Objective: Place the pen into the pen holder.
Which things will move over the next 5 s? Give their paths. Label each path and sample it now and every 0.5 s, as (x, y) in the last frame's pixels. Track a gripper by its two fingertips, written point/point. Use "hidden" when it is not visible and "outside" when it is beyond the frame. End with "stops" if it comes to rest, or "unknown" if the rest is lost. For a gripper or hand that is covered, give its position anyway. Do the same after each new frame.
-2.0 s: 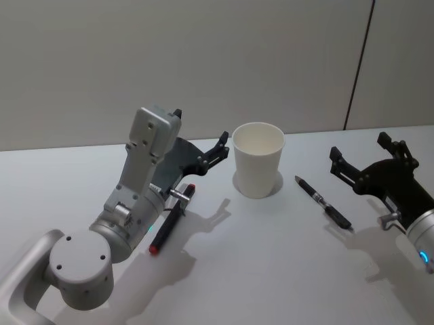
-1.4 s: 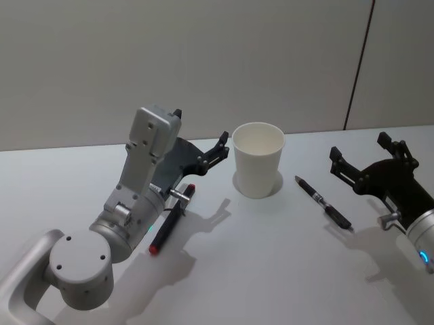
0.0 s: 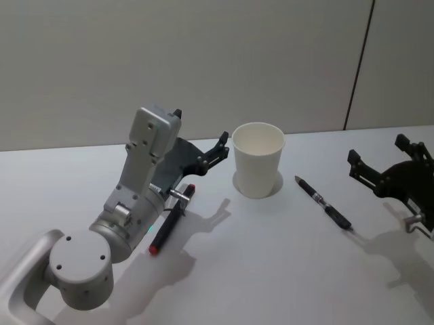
robot's right gripper: (351, 153)/(397, 138) (357, 155)/(404, 141) (348, 160)/(392, 145) (328, 173)/(370, 158) (315, 179)/(356, 166) (304, 188)/(344, 174) (300, 194)/(339, 180) (297, 197)/(336, 183) (295, 199)/(332, 186) (298, 199)/(326, 189) (302, 197)/(327, 190)

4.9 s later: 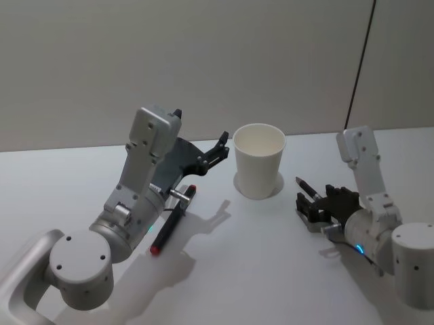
black ballpoint pen: (324, 203) (324, 203) (324, 203) (324, 203) (324, 203) (321, 197) (319, 178) (318, 150) (316, 104) (306, 60) (288, 52)
robot's right gripper: (301, 197)/(327, 189) (305, 196)/(327, 190) (307, 195)/(325, 190) (308, 194)/(322, 190) (310, 193)/(320, 190) (312, 184)/(318, 183) (309, 169)/(314, 167) (308, 139)/(314, 137) (308, 95)/(314, 93) (300, 48)/(307, 45) (279, 41)/(285, 37)

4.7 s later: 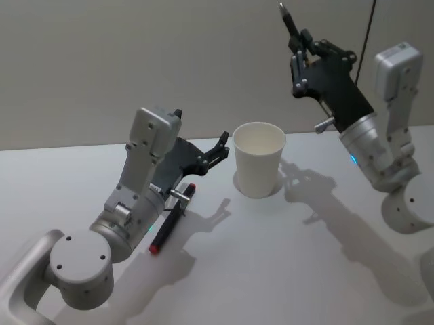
black ballpoint pen: (300, 44) (280, 57) (260, 70) (254, 94) (252, 119) (250, 145) stops
robot's right gripper: (294, 38)/(301, 35) (270, 47)/(277, 43) (252, 64)/(257, 60) (238, 79)/(243, 75) (233, 89)/(239, 85) (225, 95)/(242, 83) (217, 102)/(251, 77) (230, 95)/(270, 69) (260, 90)/(303, 68) (277, 99)/(321, 79) (308, 119)/(352, 103)

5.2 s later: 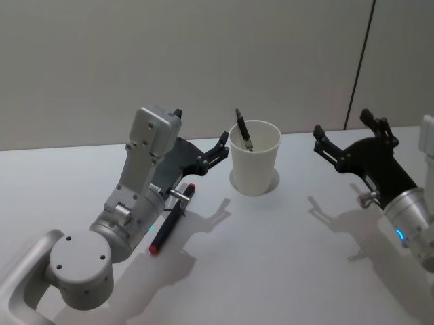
robot's left gripper: (180, 114)/(223, 136) (180, 114)/(223, 136) (181, 116)/(224, 138) (180, 128)/(222, 151) (171, 157)/(212, 180) (164, 181)/(205, 202) (158, 194)/(199, 212) (158, 204)/(197, 222) (157, 213)/(196, 231) (154, 216)/(192, 233) (151, 217)/(189, 232)
robot's right gripper: (317, 128)/(362, 112) (333, 148)/(379, 134) stops

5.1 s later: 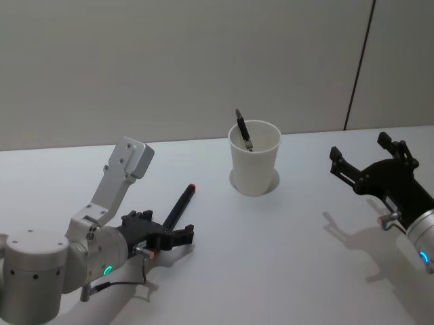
black marker with red ends: (172, 219) (172, 219) (172, 219) (172, 219) (175, 220) (177, 220) (172, 206) (161, 173) (174, 148) (208, 137) (246, 133)
robot's left gripper: (151, 217)/(189, 232) (152, 219)/(190, 235) (153, 220)/(191, 236) (160, 222)/(185, 233) (167, 226)/(177, 231) (168, 227)/(175, 230) (163, 213)/(171, 216) (149, 183)/(158, 187) (159, 161)/(167, 166) (194, 151)/(202, 156) (233, 148)/(240, 154)

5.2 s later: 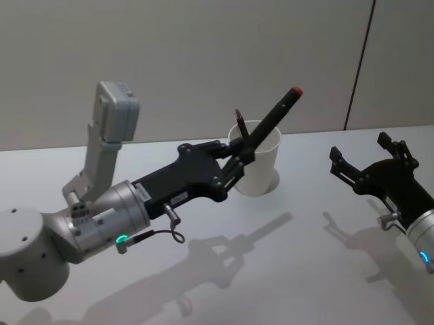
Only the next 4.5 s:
black marker with red ends: (262, 131) (288, 129) (302, 127) (305, 126) stops
robot's left gripper: (245, 147)/(252, 153) (269, 144)/(276, 151) (283, 142)/(290, 149) (286, 141)/(293, 148) stops
robot's right gripper: (334, 150)/(380, 136) (334, 150)/(380, 136) (334, 150)/(380, 136) (334, 150)/(380, 136) (330, 155)/(375, 140) (333, 160)/(374, 147) (343, 157)/(376, 153) (351, 149)/(372, 153) (351, 125)/(362, 136) (348, 103)/(360, 118)

